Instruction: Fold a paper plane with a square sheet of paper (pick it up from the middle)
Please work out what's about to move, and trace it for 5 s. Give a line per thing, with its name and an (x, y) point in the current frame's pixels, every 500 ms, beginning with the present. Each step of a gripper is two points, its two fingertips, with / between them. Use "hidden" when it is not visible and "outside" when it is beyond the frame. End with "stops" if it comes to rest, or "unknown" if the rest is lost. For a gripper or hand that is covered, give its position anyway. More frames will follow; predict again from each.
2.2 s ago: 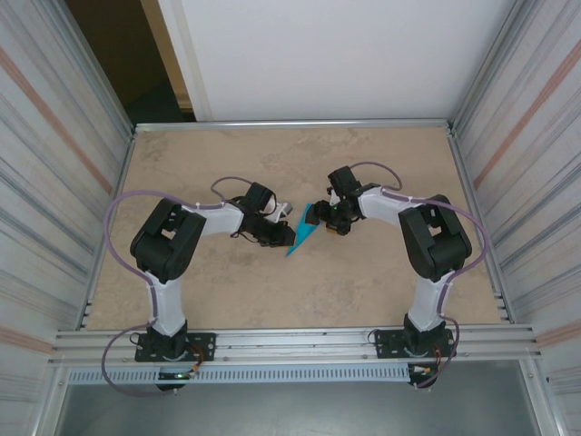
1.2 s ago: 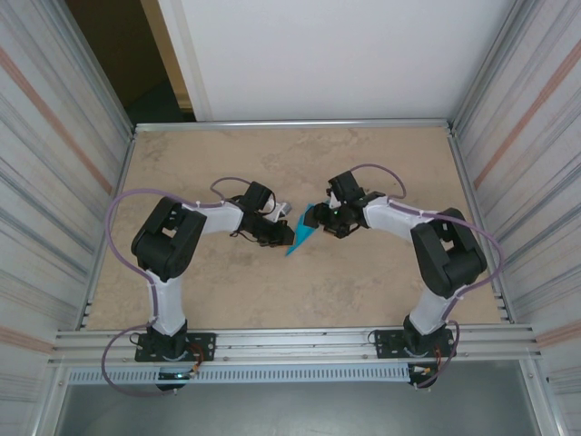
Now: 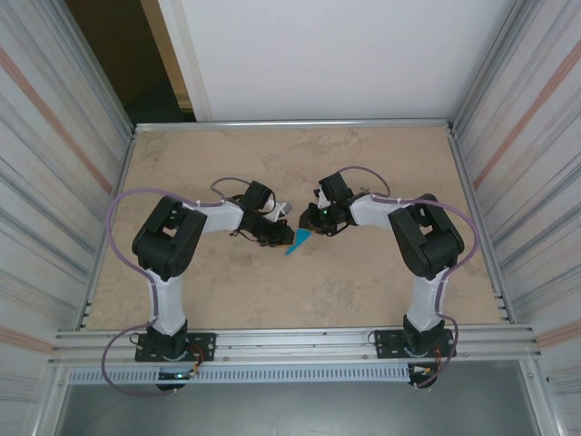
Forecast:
robot's left gripper: (293, 245)/(295, 245) (293, 245)/(295, 245) (293, 244)/(295, 244) (287, 233)/(291, 232) (299, 237)/(300, 237) (300, 238)/(300, 237) (299, 240)/(299, 240) (297, 243)/(298, 243) (294, 246)/(294, 246) (290, 251)/(290, 251) (287, 255)/(287, 255)

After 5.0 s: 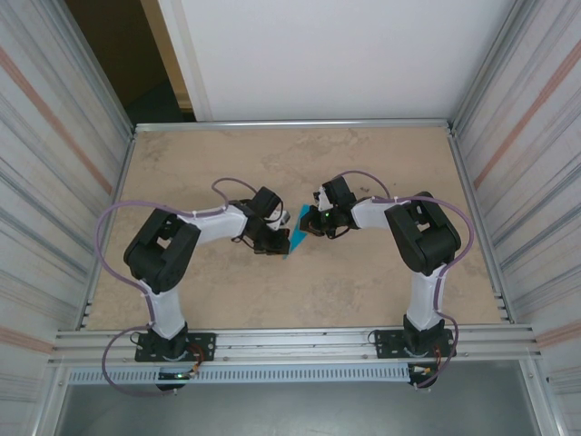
robot's left gripper: (287, 255)/(287, 255) (280, 264)/(280, 264) (292, 243)/(292, 243) (294, 245)/(294, 245) (294, 246)/(294, 246) (298, 240)/(298, 240) stops
robot's right gripper: (300, 229)/(302, 229) (300, 229)/(302, 229) (300, 229)/(302, 229) (300, 228)/(301, 228) (312, 217)/(314, 218) (312, 217)/(314, 218) (312, 216)/(313, 217) (325, 204)/(326, 204) (311, 206)/(311, 206) (304, 224)/(304, 224) (309, 223)/(309, 223)

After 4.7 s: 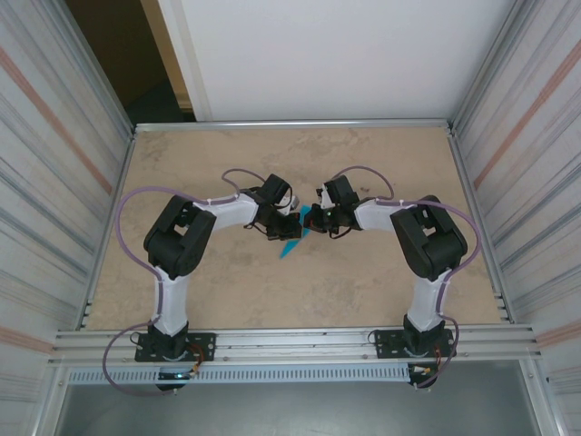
blue paper plane: (301, 226) (301, 226) (300, 227) (300, 228) (299, 229) (299, 229) (297, 226) (277, 211) (270, 219) (281, 229) (283, 228)
robot's left gripper: (300, 238)/(300, 238) (299, 239)/(299, 239) (295, 236)/(300, 235) (244, 216)/(264, 209) (223, 218)/(248, 212) (222, 220)/(248, 213) (221, 221)/(247, 213) (212, 232)/(236, 219) (215, 226)/(236, 211) (248, 239)/(262, 231) (269, 228)/(275, 225)
robot's right gripper: (304, 225)/(304, 225) (317, 215)/(317, 215) (333, 196)/(335, 197) (303, 216)/(321, 222) (298, 224)/(313, 232) (305, 228)/(314, 233) (310, 226)/(311, 226) (284, 205)/(284, 205) (282, 215)/(282, 215) (296, 224)/(296, 224) (296, 225)/(296, 225)

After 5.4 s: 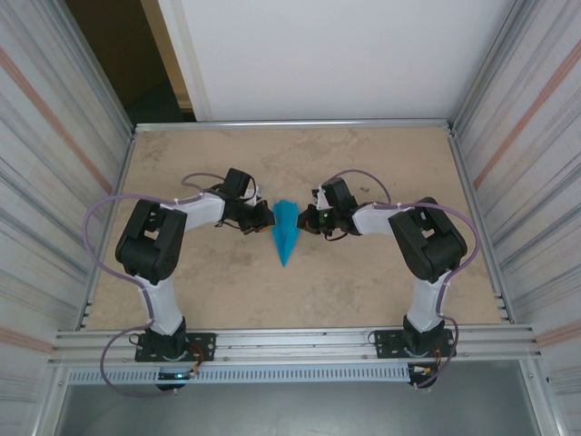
blue paper plane: (285, 228) (284, 228) (283, 229) (282, 230) (281, 232) (281, 233) (286, 228) (298, 203) (308, 190) (306, 189) (304, 183)
robot's left gripper: (275, 225)/(276, 225) (268, 225)/(268, 225) (268, 229)/(268, 229) (268, 230)/(268, 230) (269, 230)/(269, 230) (269, 230)/(269, 229) (259, 225)/(265, 221) (222, 223)/(240, 212) (216, 227)/(238, 216) (214, 231)/(239, 219) (214, 232)/(239, 219)
robot's right gripper: (296, 224)/(296, 224) (303, 224)/(303, 224) (299, 223)/(309, 227) (276, 239)/(293, 238) (269, 241)/(285, 239) (278, 241)/(286, 240) (283, 239)/(286, 239) (302, 199)/(303, 199) (308, 196)/(313, 196) (306, 199)/(315, 198) (306, 193)/(317, 193)

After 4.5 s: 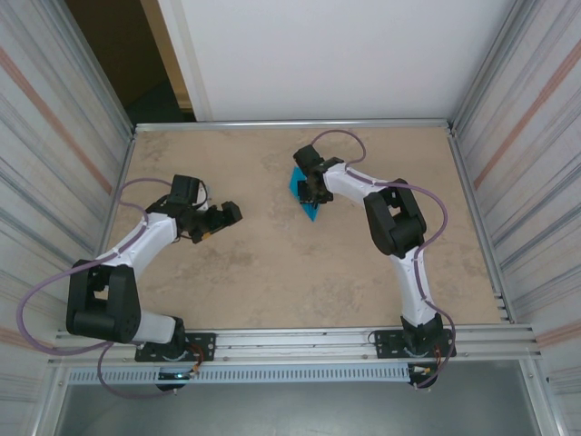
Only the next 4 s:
robot's left gripper: (214, 231)/(239, 219) (214, 232)/(239, 219) (214, 232)/(239, 220) (213, 217)/(238, 204) (178, 197)/(207, 185) (153, 213)/(184, 202) (171, 208)/(201, 207) (178, 206)/(208, 207) (180, 203)/(210, 205)
robot's right gripper: (306, 199)/(315, 198) (306, 193)/(317, 193) (305, 191)/(317, 191) (304, 177)/(322, 177) (365, 167)/(398, 173) (418, 200)/(448, 214) (407, 202)/(437, 213) (392, 200)/(422, 205) (391, 199)/(421, 203)

